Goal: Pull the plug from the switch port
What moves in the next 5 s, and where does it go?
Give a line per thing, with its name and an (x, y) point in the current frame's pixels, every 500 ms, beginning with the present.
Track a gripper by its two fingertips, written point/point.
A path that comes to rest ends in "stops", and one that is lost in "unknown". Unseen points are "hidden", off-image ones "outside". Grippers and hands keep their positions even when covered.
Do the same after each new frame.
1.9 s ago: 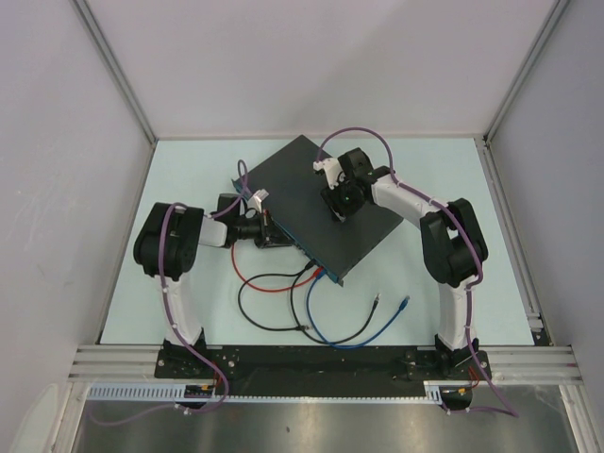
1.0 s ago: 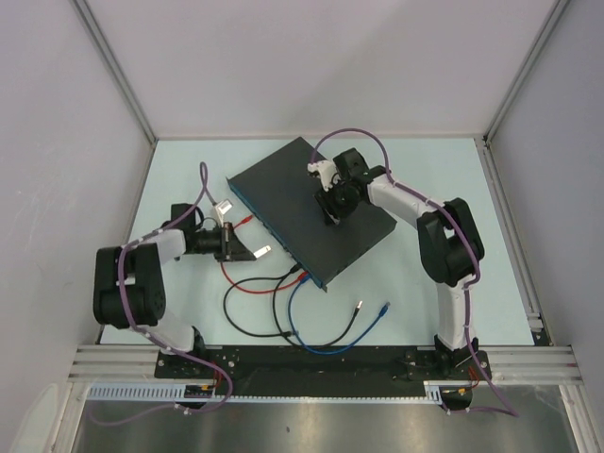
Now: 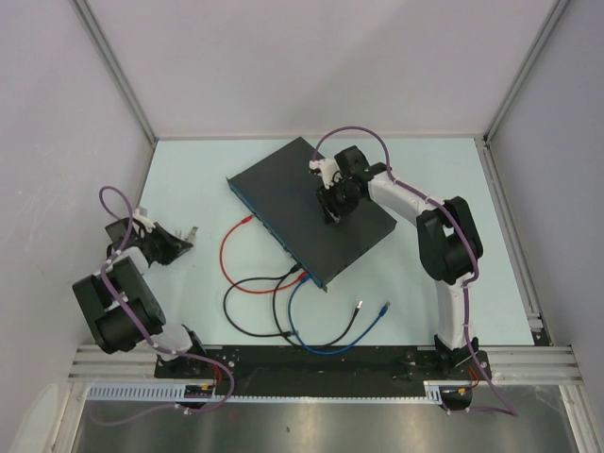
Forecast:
robot's left gripper: (190, 245)/(190, 245) (189, 248)/(189, 248) (184, 254)/(193, 240) (240, 239)/(249, 235) (271, 244)/(279, 242) (283, 258)/(290, 255) (286, 257)/(292, 255) (284, 258)/(291, 256) (258, 264)/(271, 262) (280, 251)/(289, 252) (284, 252)/(292, 252)

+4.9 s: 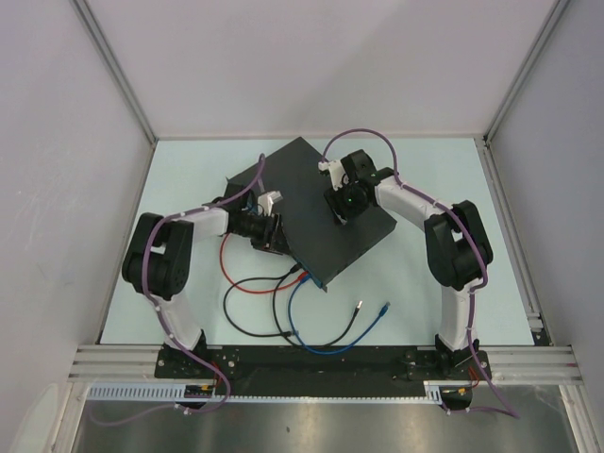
small silver transceiver plug: (292, 252) (292, 252) (292, 252) (292, 252) (292, 252) (292, 252) (292, 252) (292, 252) (292, 252) (275, 251) (250, 249)
robot's left gripper: (284, 253)/(292, 253) (285, 252)/(292, 253) (287, 256)/(293, 257) (283, 257)/(292, 258) (259, 258)/(269, 258) (280, 250)/(284, 249) (288, 253)/(291, 253) (291, 257)/(292, 256) (291, 258)/(292, 257) (279, 264)/(279, 264) (245, 256)/(245, 256)

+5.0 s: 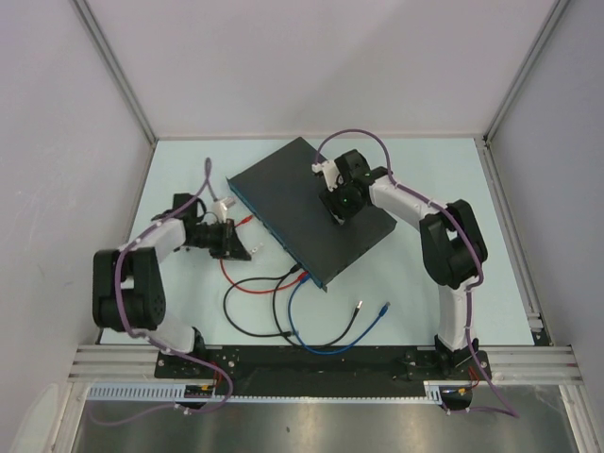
small silver transceiver plug: (257, 250) (182, 242) (165, 256) (160, 261) hidden hidden hidden hidden hidden hidden hidden
robot's left gripper: (249, 258)/(250, 258) (180, 246)/(181, 246) (164, 266)/(164, 265) (159, 271)/(168, 257) (216, 244)/(228, 238) (269, 246)/(275, 250) (264, 263)/(272, 268) (267, 273)/(271, 274) (271, 276)/(275, 277) (272, 271)/(275, 272) (270, 282)/(277, 283)
robot's right gripper: (335, 222)/(344, 214) (331, 219)/(341, 211) (331, 219)/(341, 210) (331, 219)/(341, 211) (331, 218)/(341, 210) (333, 228)/(347, 216) (327, 221)/(342, 208) (312, 225)/(327, 210) (305, 246)/(321, 230) (306, 255)/(321, 237) (315, 246)/(331, 228)

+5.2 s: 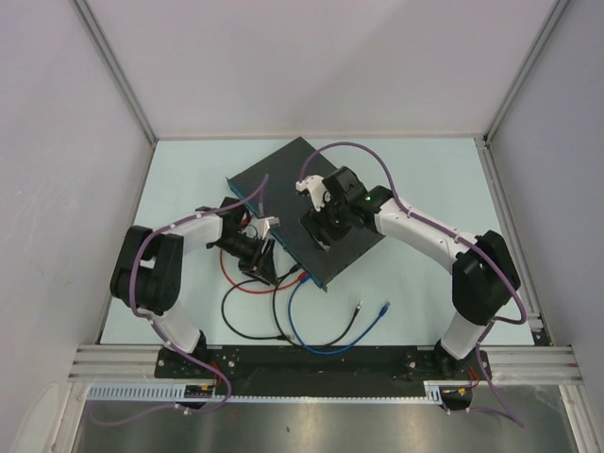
black network cable: (310, 317) (310, 317) (310, 317) (310, 317) (310, 317) (310, 317) (306, 315) (295, 308) (283, 288) (276, 248) (261, 251)
robot's left gripper: (271, 283)/(278, 284) (278, 288)/(282, 288) (279, 287)/(283, 287) (279, 287)/(282, 286) (278, 286)/(281, 285) (278, 285)/(281, 285) (281, 287)/(281, 287) (264, 277)/(264, 277) (265, 257)/(265, 257) (269, 196)/(269, 196) (247, 193)/(247, 193)
robot's right gripper: (315, 246)/(331, 228) (307, 262)/(325, 244) (300, 261)/(319, 243) (299, 262)/(318, 243) (300, 262)/(318, 242) (299, 262)/(317, 242) (299, 262)/(316, 241) (298, 261)/(315, 239) (318, 216)/(341, 198) (333, 211)/(355, 193) (335, 208)/(358, 189)

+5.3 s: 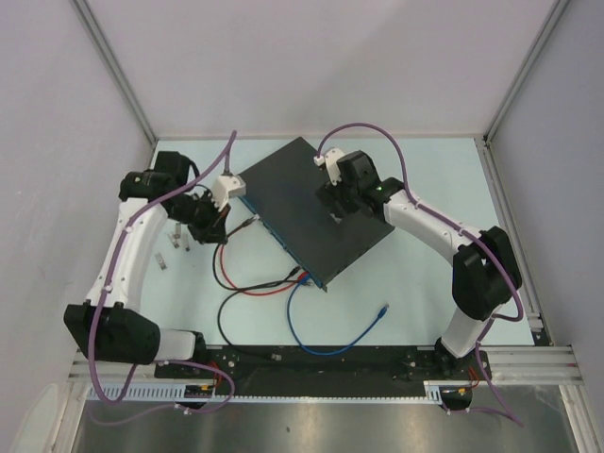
small silver transceiver plug: (178, 230) hidden (178, 230) (178, 230) (186, 220) (186, 220) hidden hidden hidden hidden (186, 220)
small silver transceiver plug: (173, 240) hidden (173, 240) (175, 240) (188, 227) (189, 226) hidden hidden hidden hidden (189, 226)
black network cable: (249, 267) (209, 246) (186, 233) (166, 231) (170, 237) (169, 247) stops
black network cable: (248, 314) (241, 307) (241, 307) (241, 307) (241, 307) (241, 307) (241, 307) (241, 307) (250, 296) (240, 262) (194, 250)
robot's left gripper: (227, 240)/(227, 240) (200, 229)/(200, 229) (163, 202)/(163, 202) (154, 227)/(154, 227) (167, 263)/(171, 255) (181, 279)/(186, 261) (235, 244)/(248, 241) (241, 265)/(252, 273) (250, 273)/(250, 273) (234, 229)/(234, 229) (161, 226)/(161, 226)
robot's right gripper: (334, 210)/(357, 191) (330, 213)/(352, 193) (326, 218)/(348, 198) (332, 220)/(353, 201) (334, 222)/(355, 202) (330, 226)/(350, 205) (333, 224)/(353, 203) (336, 224)/(356, 203) (336, 226)/(355, 205) (333, 227)/(353, 207) (330, 230)/(349, 208)

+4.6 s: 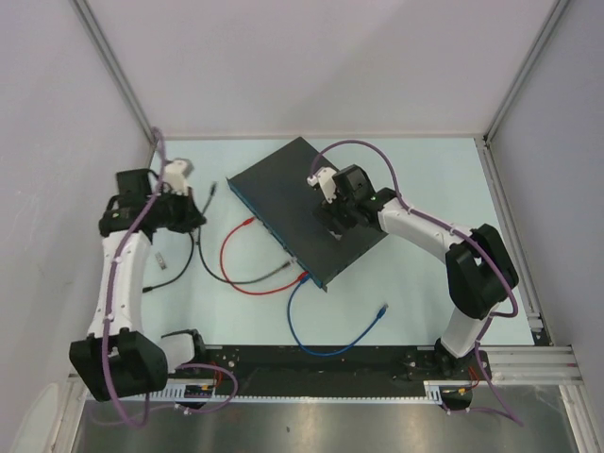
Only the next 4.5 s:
black network cable: (228, 249) (180, 251) (183, 259) (182, 265) stops
robot's left gripper: (206, 220)/(206, 220) (153, 239)/(153, 239) (150, 252)/(160, 240) (195, 227)/(208, 222) (257, 252)/(267, 252) (275, 262)/(281, 262) (290, 266)/(293, 264) (298, 270)/(301, 269) (303, 271)/(305, 270) (304, 275)/(305, 274)
robot's right gripper: (332, 228)/(351, 208) (330, 230)/(349, 208) (330, 230)/(349, 208) (330, 231)/(349, 210) (328, 248)/(344, 225) (330, 268)/(343, 242) (338, 258)/(338, 258) stops

